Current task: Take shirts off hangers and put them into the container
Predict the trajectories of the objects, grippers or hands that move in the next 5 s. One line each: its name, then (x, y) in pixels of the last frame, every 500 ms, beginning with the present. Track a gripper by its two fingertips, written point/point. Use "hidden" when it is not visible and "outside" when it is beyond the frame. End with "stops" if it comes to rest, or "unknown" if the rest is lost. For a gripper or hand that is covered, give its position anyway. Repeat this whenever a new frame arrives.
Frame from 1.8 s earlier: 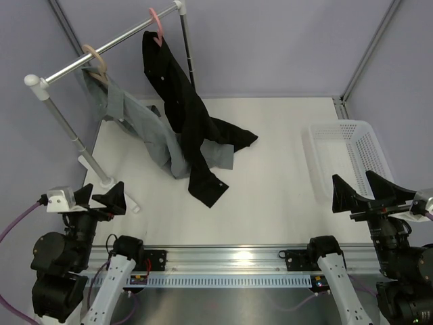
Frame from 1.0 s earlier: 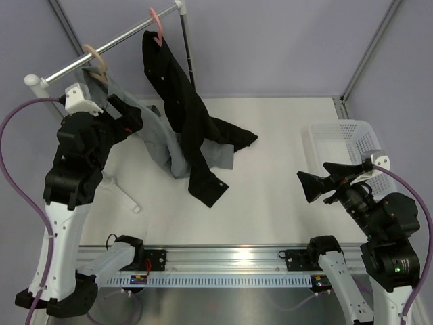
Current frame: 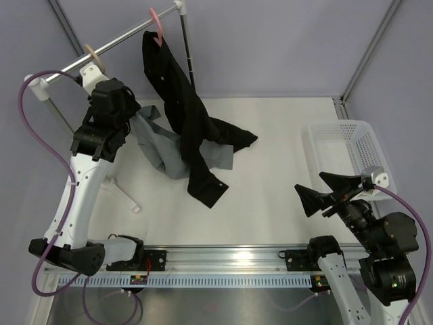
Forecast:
grey shirt: (157, 135) (153, 133) (150, 134) (145, 134) (141, 134) (141, 139) (150, 158) (168, 175) (189, 182) (210, 190) (212, 192)
black shirt: (192, 122) (191, 124) (191, 125) (191, 127) (191, 129) (191, 130) (193, 128) (197, 121) (205, 117) (213, 113) (211, 112)
beige hanger: (106, 83) (102, 83) (97, 82) (98, 79) (101, 77) (109, 84) (136, 110) (176, 135) (206, 144) (235, 153) (237, 154)
robot's left gripper: (119, 104)/(129, 97) (118, 106)/(119, 105) (111, 103)/(113, 102) (109, 100)/(111, 99) (106, 95)/(108, 95) (103, 101)/(105, 101) (133, 136)/(134, 136) (175, 150)/(177, 151) (218, 139)/(219, 140) (222, 154)/(224, 155) (214, 160)/(215, 161)
robot's right gripper: (297, 184)/(320, 172) (298, 183)/(321, 172) (299, 184)/(322, 172) (299, 183)/(323, 172) (299, 183)/(323, 172) (299, 183)/(322, 172) (296, 184)/(319, 172) (290, 175)/(312, 164) (289, 137)/(312, 129) (260, 134)/(278, 123) (232, 139)/(248, 130)

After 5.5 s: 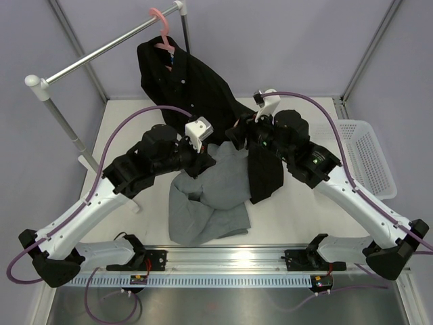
grey shirt: (210, 192) (212, 192) (221, 190) (223, 188) (222, 187) (220, 186) (213, 187) (212, 187) (215, 188) (220, 188) (223, 190)
beige hanger: (235, 155) (235, 155) (246, 153) (248, 151) (247, 150) (246, 150) (248, 150) (253, 149) (255, 150) (249, 152) (246, 153)
robot's left gripper: (214, 160)/(216, 162) (211, 155)/(220, 164) (180, 150)/(201, 168) (187, 170)/(205, 183) (196, 176)/(205, 182) (191, 177)/(192, 177) (177, 181)/(177, 181) (164, 183)/(164, 183) (165, 191)/(168, 191) (167, 168)/(188, 176) (203, 148)/(223, 156)
robot's right gripper: (227, 131)/(240, 126) (231, 128)/(237, 126) (249, 119)/(256, 117) (252, 117)/(259, 115) (252, 116)/(259, 115) (249, 117)/(256, 116) (259, 117)/(266, 116) (267, 118)/(273, 117) (270, 117)/(276, 117) (251, 123)/(257, 121) (241, 126)/(247, 123)

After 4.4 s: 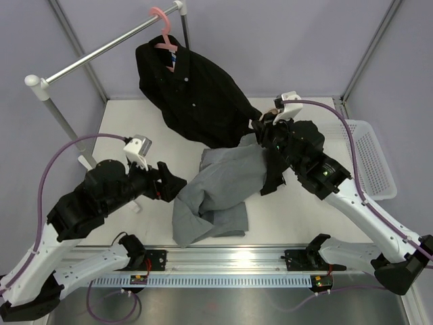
grey shirt: (220, 188) (222, 189) (225, 191) (225, 192) (220, 192) (220, 193) (224, 195) stops
beige hanger: (249, 152) (246, 153) (243, 154) (242, 154) (242, 153) (241, 148) (239, 154) (234, 163) (223, 166) (212, 169) (200, 174)
robot's left gripper: (166, 174)/(186, 181) (199, 148)/(220, 156) (212, 151)/(228, 159) (224, 158)/(226, 158) (206, 157)/(206, 157) (179, 171)/(180, 171) (173, 172)/(195, 184) (194, 161)/(214, 175) (212, 172)/(215, 174) (202, 176)/(203, 177) (184, 184)/(185, 185)
robot's right gripper: (253, 122)/(259, 120) (242, 125)/(248, 123) (241, 126)/(247, 123) (242, 126)/(248, 123) (246, 123)/(252, 121) (253, 113)/(259, 112) (252, 117)/(258, 116) (238, 129)/(243, 127) (231, 133)/(237, 130) (223, 143)/(240, 134) (240, 160)/(260, 154)

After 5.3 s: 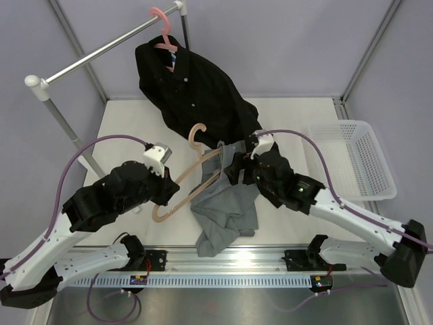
grey shirt: (225, 197) (226, 194) (227, 192) (227, 193) (225, 195) (225, 195) (224, 195) (224, 196) (216, 204) (213, 207) (213, 207)
beige hanger: (192, 177) (187, 176) (173, 174) (147, 151) (121, 114) (110, 94) (113, 90) (114, 88) (114, 88) (117, 93) (122, 92)
robot's left gripper: (178, 186)/(179, 186) (171, 188)/(172, 188) (157, 189)/(158, 189) (138, 167)/(139, 167) (130, 124)/(131, 123) (122, 107)/(123, 107) (121, 108)/(122, 108) (115, 122)/(143, 112) (116, 135)/(145, 132) (124, 145)/(152, 145) (125, 146)/(153, 146)
robot's right gripper: (225, 169)/(244, 164) (234, 163)/(234, 163) (264, 158)/(264, 158) (261, 174)/(261, 174) (252, 182)/(252, 182) (250, 184)/(250, 184) (250, 181)/(250, 181) (247, 184)/(247, 184) (228, 210)/(229, 209) (212, 207)/(230, 191) (207, 209)/(223, 190)

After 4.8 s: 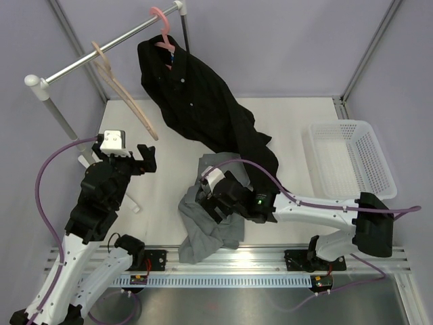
grey shirt: (213, 207) (214, 207) (214, 205) (215, 203) (216, 180) (276, 129) (334, 101) (358, 131) (336, 166) (337, 165) (339, 164)
black shirt: (211, 116) (211, 116) (211, 116) (210, 116) (210, 117) (206, 112) (205, 108) stops
robot's right gripper: (211, 210)/(228, 191) (203, 210)/(219, 193) (200, 214)/(211, 204) (211, 210)/(211, 210) (217, 162)/(217, 162) (286, 98)/(286, 98) (378, 65)/(378, 65) (396, 92)/(396, 92) (341, 151)/(341, 151) (334, 140)/(347, 153) (313, 158)/(327, 170)

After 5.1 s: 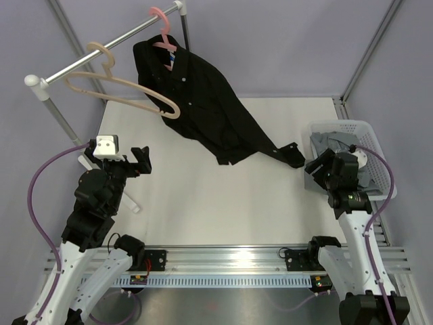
robot's right gripper: (308, 164)/(322, 176) (301, 179)/(314, 192) (304, 183)/(316, 197) (308, 182)/(315, 190) (311, 184)/(312, 184) (297, 167)/(307, 172) (297, 168)/(311, 170) (303, 165)/(318, 164) (303, 165)/(319, 163) (301, 162)/(315, 163) (309, 158)/(323, 161)

